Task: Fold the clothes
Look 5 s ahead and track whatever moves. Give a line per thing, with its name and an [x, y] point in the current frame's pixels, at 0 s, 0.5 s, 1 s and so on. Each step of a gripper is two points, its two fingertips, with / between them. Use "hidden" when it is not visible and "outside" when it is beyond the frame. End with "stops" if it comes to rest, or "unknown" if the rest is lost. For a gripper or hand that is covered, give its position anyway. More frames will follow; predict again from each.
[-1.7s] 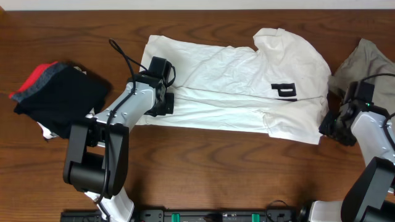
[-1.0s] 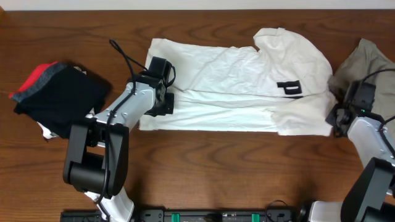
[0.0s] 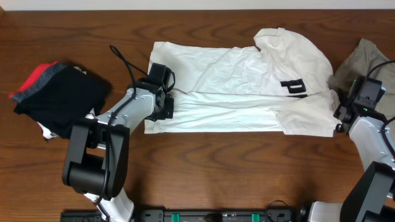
white t-shirt with black print: [249, 88] [235, 90] [227, 91] stops
robot's left gripper: [159, 113]/[161, 113] [139, 112]/[140, 112] [132, 112]/[133, 112] stops
robot's right gripper: [358, 114]/[361, 116] [345, 119]/[356, 124] [316, 129]/[329, 135] [300, 130]/[312, 134] [316, 130]/[316, 130] [338, 111]/[338, 111] [343, 118]/[345, 118] [345, 122]/[353, 125] [321, 101]/[333, 104] [264, 121]/[274, 119] [266, 127]/[266, 127]

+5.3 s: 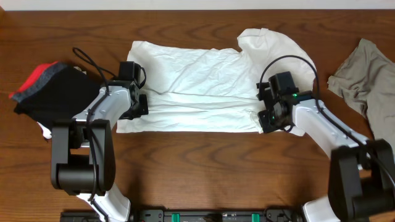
white t-shirt with black print: [226, 88] [226, 88] [226, 88] [226, 89] [226, 92] [226, 104] [226, 104] [226, 104] [226, 104] [225, 107] [223, 113]
robot's left gripper: [132, 113]/[133, 112] [132, 112]/[133, 112] [132, 113]/[134, 112] [131, 113]/[134, 113] [127, 122]/[135, 121] [126, 144]/[134, 143] [126, 142]/[134, 141] [130, 113]/[140, 111] [147, 122]/[157, 122] [146, 133]/[157, 132] [145, 141]/[155, 141]
robot's right gripper: [267, 123]/[267, 123] [269, 104]/[270, 103] [265, 116]/[270, 114] [260, 120]/[266, 118] [263, 131]/[269, 130] [263, 138]/[269, 138] [260, 136]/[269, 137] [271, 117]/[289, 121] [292, 119]/[307, 125] [289, 130]/[305, 136] [286, 131]/[306, 141]

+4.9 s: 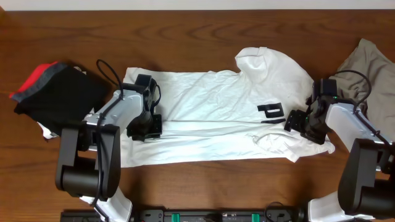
white t-shirt with black print: [223, 113] [223, 114] [223, 114] [223, 115] [220, 115] [220, 119] [222, 127] [226, 130] stops
robot's left gripper: [145, 140]/[155, 140] [144, 143]/[155, 142] [144, 143]/[155, 142] [144, 143]/[155, 142] [144, 143]/[155, 142] [144, 143]/[155, 142] [144, 143]/[155, 142] [144, 143]/[155, 142] [144, 142]/[155, 141] [132, 127]/[158, 125] [133, 123]/[161, 121]
robot's right gripper: [286, 131]/[306, 141] [288, 130]/[306, 143] [291, 127]/[305, 144] [294, 125]/[305, 143] [288, 117]/[293, 136] [268, 134]/[270, 154] [279, 150]/[285, 173] [320, 143]/[337, 167] [324, 131]/[348, 153] [312, 109]/[331, 119] [297, 132]/[299, 133]

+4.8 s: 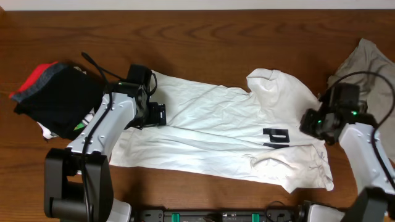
robot's left gripper: [132, 123]/[160, 121] [133, 121]/[161, 119] [136, 105]/[163, 103] [120, 64]/[148, 63] [131, 68]/[156, 69] [135, 73]/[155, 74] [143, 76]/[149, 76] [143, 82]/[148, 82] [143, 85]/[148, 85] [143, 86]/[148, 85] [145, 87]/[146, 87]
robot's right gripper: [302, 126]/[305, 127] [296, 124]/[299, 125] [293, 116]/[302, 120] [311, 94]/[327, 100] [309, 105]/[325, 111] [307, 109]/[324, 115] [308, 110]/[324, 117] [310, 88]/[330, 96] [296, 83]/[321, 85] [293, 83]/[314, 84] [304, 85]/[305, 85]

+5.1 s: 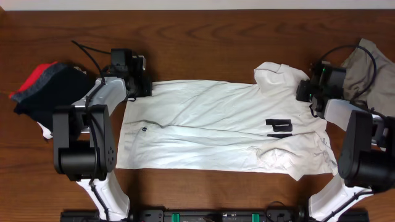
white t-shirt with black print: [230, 125] [229, 123] [228, 123] [228, 123] [228, 123] [229, 125] [227, 132] [229, 143] [232, 146] stops
robot's left gripper: [145, 87]/[146, 87] [138, 75]/[139, 75] [138, 75]/[139, 75] [138, 75]/[139, 75] [138, 76]/[139, 76] [139, 83]/[139, 83] [125, 95]/[126, 95] [121, 117]/[122, 117] [124, 130]/[125, 130] [119, 132]/[129, 128] [123, 127]/[132, 123]
robot's right gripper: [304, 86]/[306, 86] [314, 86]/[317, 87] [306, 75]/[325, 77] [298, 82]/[314, 83] [304, 82]/[304, 82] [310, 90]/[310, 90] [313, 107]/[313, 107] [320, 127]/[320, 127] [318, 134]/[319, 134] [318, 133]/[320, 134] [309, 126]/[318, 130]

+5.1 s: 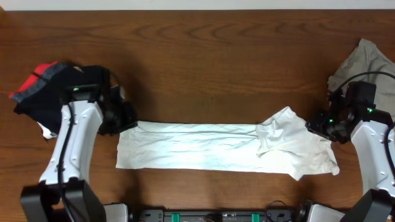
robot's left gripper: [129, 127]/[138, 124] [138, 137]/[146, 134] stops
robot's right gripper: [305, 124]/[315, 128] [279, 124]/[293, 126] [272, 126]/[274, 126] [280, 120]/[280, 120] [286, 138]/[287, 138] [276, 144]/[278, 144] [284, 139]/[285, 139] [261, 142]/[262, 142] [259, 146]/[259, 146] [299, 123]/[303, 125] [300, 149]/[300, 150]

